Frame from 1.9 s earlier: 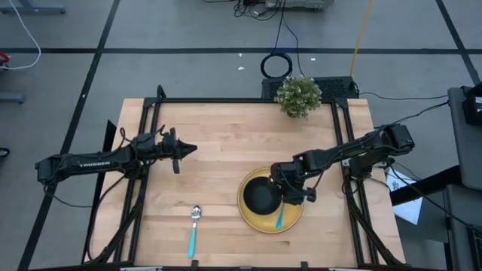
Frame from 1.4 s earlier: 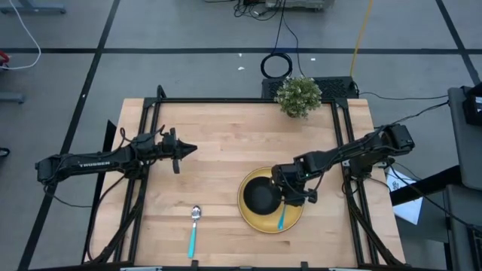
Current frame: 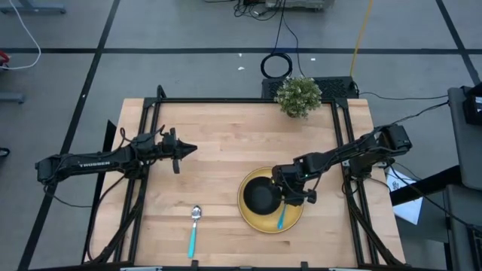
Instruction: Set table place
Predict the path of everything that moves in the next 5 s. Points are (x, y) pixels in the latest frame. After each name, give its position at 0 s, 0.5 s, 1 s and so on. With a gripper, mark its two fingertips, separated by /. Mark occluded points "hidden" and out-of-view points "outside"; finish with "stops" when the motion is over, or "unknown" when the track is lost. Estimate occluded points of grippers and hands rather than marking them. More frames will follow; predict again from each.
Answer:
robot's right gripper: (284, 203)/(284, 203) (284, 203)/(284, 203) (285, 203)/(285, 203) (285, 203)/(285, 203) (285, 203)/(284, 203) (286, 203)/(284, 202) (285, 202)/(283, 201) (289, 202)/(289, 202) (291, 201)/(291, 201) (293, 192)/(293, 192) (294, 178)/(294, 177)

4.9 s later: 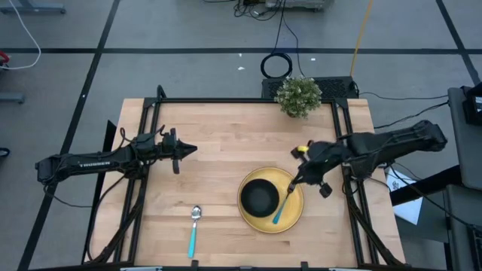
robot's left gripper: (197, 148)/(197, 149) (197, 148)/(197, 149) (197, 148)/(197, 149) (197, 148)/(198, 149) (197, 148)/(198, 149) (197, 149)/(198, 150) (196, 159)/(195, 160) (185, 182)/(184, 183) (186, 203)/(185, 204) (196, 223)/(195, 225) (200, 219)/(199, 221)
robot's right gripper: (293, 182)/(293, 182) (298, 157)/(298, 157) (299, 151)/(299, 151) (305, 156)/(305, 156) (302, 156)/(302, 156) (300, 158)/(300, 158) stops

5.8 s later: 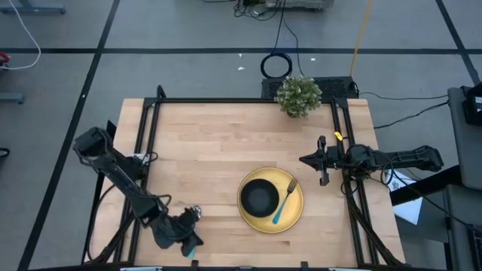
spoon with teal handle: (194, 230) (194, 230) (194, 230) (194, 230) (194, 230) (194, 230) (194, 232) (202, 222) (211, 210) (220, 197) (228, 188)
robot's left gripper: (203, 243)/(204, 244) (204, 238)/(205, 239) (201, 232)/(202, 233) (190, 239)/(198, 245) (187, 228)/(198, 235) (191, 236)/(200, 241) (193, 235)/(196, 237) (202, 230)/(203, 232) (216, 203)/(216, 206) (227, 195)/(227, 197) (234, 188)/(234, 190)

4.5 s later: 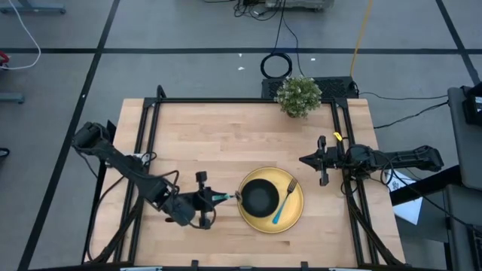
spoon with teal handle: (220, 197) (228, 188) (227, 176) (228, 172) (233, 172) (238, 174) (238, 180) (245, 183) (244, 185) stops
robot's left gripper: (227, 195)/(227, 197) (234, 188)/(234, 190) (226, 171)/(226, 174) (225, 174)/(225, 176) (235, 172)/(235, 174) (234, 172)/(234, 174) (231, 179)/(231, 182) (239, 182)/(238, 185) (236, 183)/(236, 185) stops

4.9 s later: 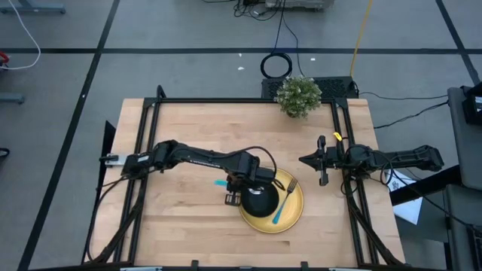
spoon with teal handle: (241, 185) (242, 181) (246, 174) (247, 180) (249, 178) (249, 180) (251, 182) (251, 183) (249, 184) stops
robot's left gripper: (234, 184)/(234, 186) (235, 180)/(234, 182) (239, 172)/(238, 174) (243, 174)/(241, 175) (246, 170)/(244, 171) (247, 172)/(245, 173) (250, 175)/(248, 176) (250, 176)/(248, 176) (246, 177)/(244, 177) (244, 178)/(243, 178) (242, 180)/(240, 181)

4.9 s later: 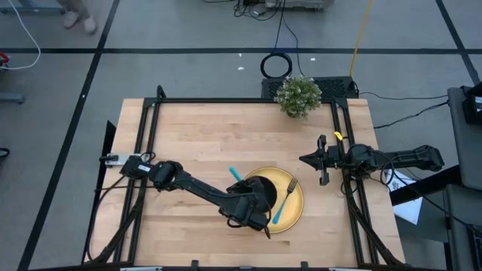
robot's left gripper: (242, 180)/(240, 181) (243, 179)/(241, 180) (244, 180)/(242, 181) (244, 180)/(241, 181) (245, 178)/(241, 180) (245, 178)/(241, 180) (246, 178)/(241, 180) (246, 174)/(236, 181) (247, 173)/(236, 181) (244, 170)/(234, 181) (230, 184)/(229, 187)

